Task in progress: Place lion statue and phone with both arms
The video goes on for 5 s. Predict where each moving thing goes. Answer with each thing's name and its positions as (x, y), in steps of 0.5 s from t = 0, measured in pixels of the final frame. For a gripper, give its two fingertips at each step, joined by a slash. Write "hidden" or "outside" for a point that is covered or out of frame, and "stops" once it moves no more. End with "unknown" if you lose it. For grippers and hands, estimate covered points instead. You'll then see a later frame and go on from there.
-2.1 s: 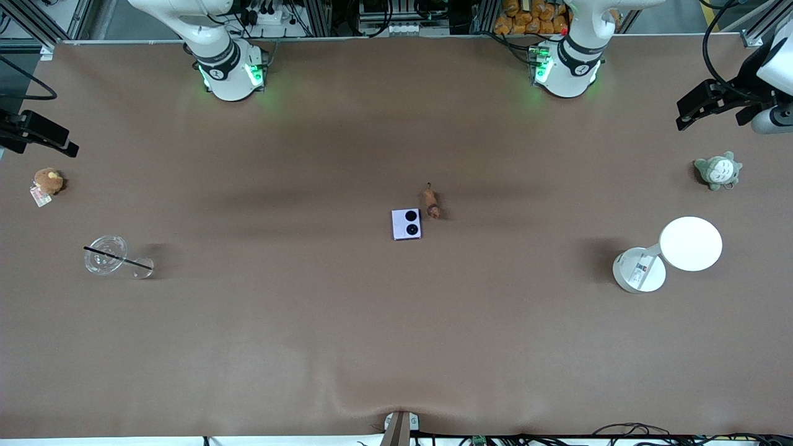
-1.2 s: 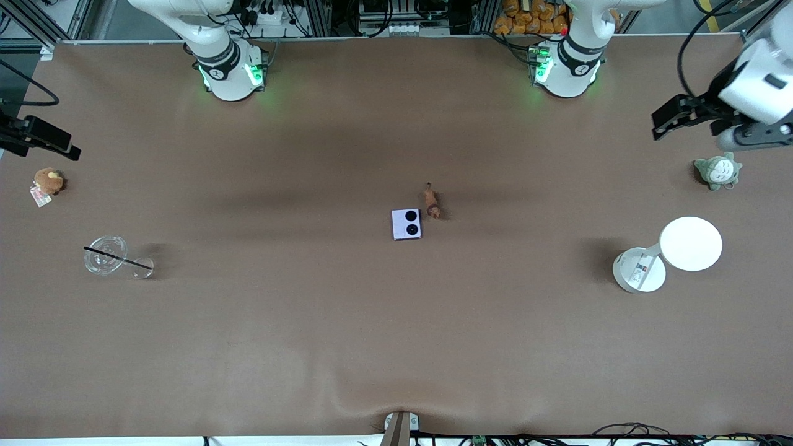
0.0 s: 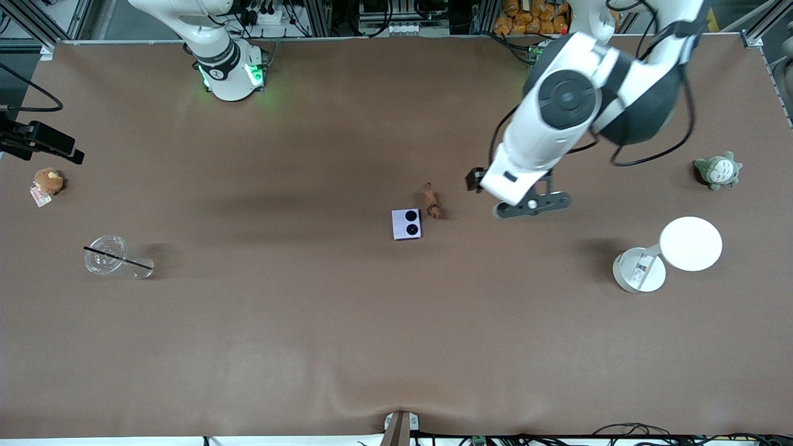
robot's left gripper: (479, 191)/(520, 184) (447, 216)/(482, 204) (418, 222)/(448, 206) (413, 223)/(442, 207) (416, 221)/(444, 207) (415, 217)/(442, 203) (420, 214)/(442, 203) (424, 211)/(438, 204) (425, 211)/(436, 205) (434, 210)/(445, 205) (457, 215)/(470, 209)
robot's right gripper: (33, 156)/(80, 159) (33, 156)/(80, 159) (33, 156)/(80, 159) (33, 156)/(80, 159) (34, 156)/(81, 159) (35, 159)/(84, 159) (47, 164)/(94, 163) (137, 204)/(176, 198) (208, 227)/(242, 219) (292, 240)/(326, 234) (336, 243)/(368, 239)

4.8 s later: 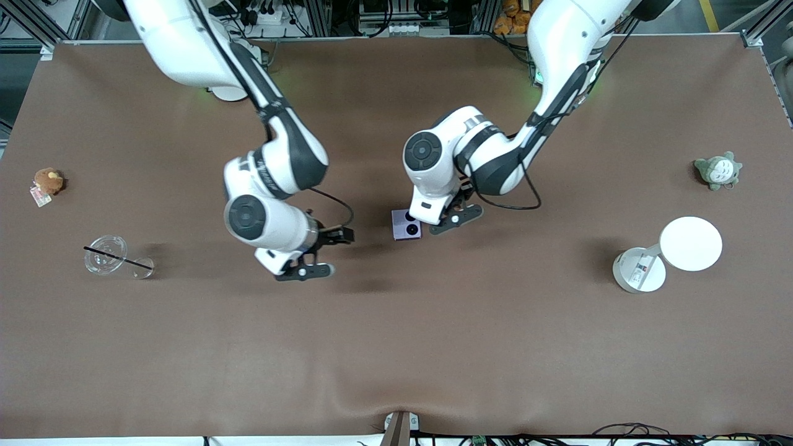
lavender folded phone: (406, 224) (406, 224) hidden hidden hidden hidden hidden hidden (346, 260) (300, 263) (236, 266)
robot's left gripper: (445, 212)/(457, 206) (472, 217)/(486, 212) (511, 218)/(527, 214) (553, 223)/(569, 221) (586, 235)/(602, 233) (594, 249)/(610, 247) (592, 256)/(606, 255) (593, 260)/(608, 260) (589, 265)/(604, 265) (593, 268)/(607, 268) (595, 272)/(609, 271)
robot's right gripper: (315, 244)/(348, 240) (354, 236)/(386, 232) (376, 223)/(409, 222) (387, 230)/(418, 228) (388, 229)/(420, 227) (389, 228)/(420, 226) (391, 225)/(422, 224) (393, 224)/(420, 223) (362, 240)/(390, 242) (260, 263)/(292, 266) (192, 270)/(223, 271)

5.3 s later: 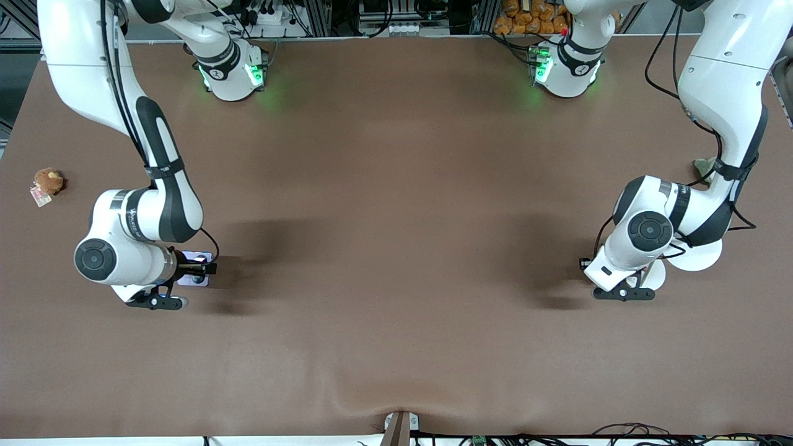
robot's left gripper: (592, 274)/(610, 273) (585, 275)/(621, 275) (591, 272)/(628, 272) (588, 265)/(627, 264) (580, 261)/(620, 261) (572, 248)/(613, 246) (568, 229)/(611, 227) (570, 213)/(614, 209) (576, 189)/(622, 183) (588, 172)/(635, 166) (627, 163)/(679, 159)
robot's right gripper: (181, 266)/(210, 268) (179, 264)/(207, 266) (181, 263)/(208, 264) (174, 263)/(206, 264) (173, 265)/(205, 265) (127, 255)/(166, 254) (48, 185)/(95, 183) (38, 147)/(86, 147) (35, 141)/(84, 142) (30, 140)/(79, 142) (18, 142)/(67, 145)

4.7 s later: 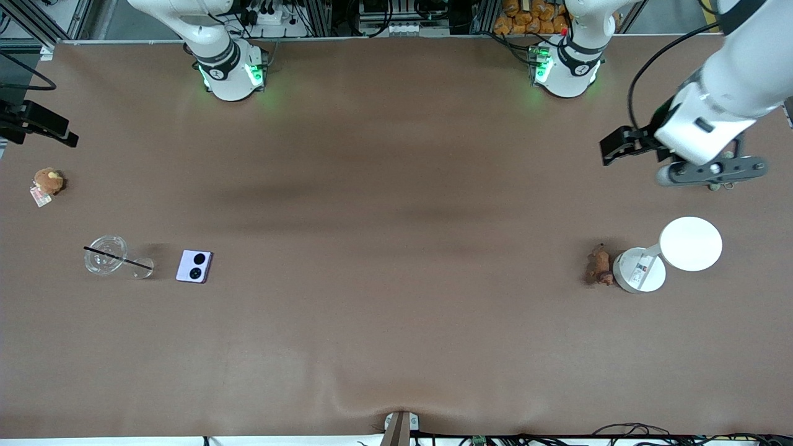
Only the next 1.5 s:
robot's left gripper: (607, 163)/(657, 159) (644, 164)/(699, 160) (671, 156)/(728, 153) (664, 132)/(719, 128)

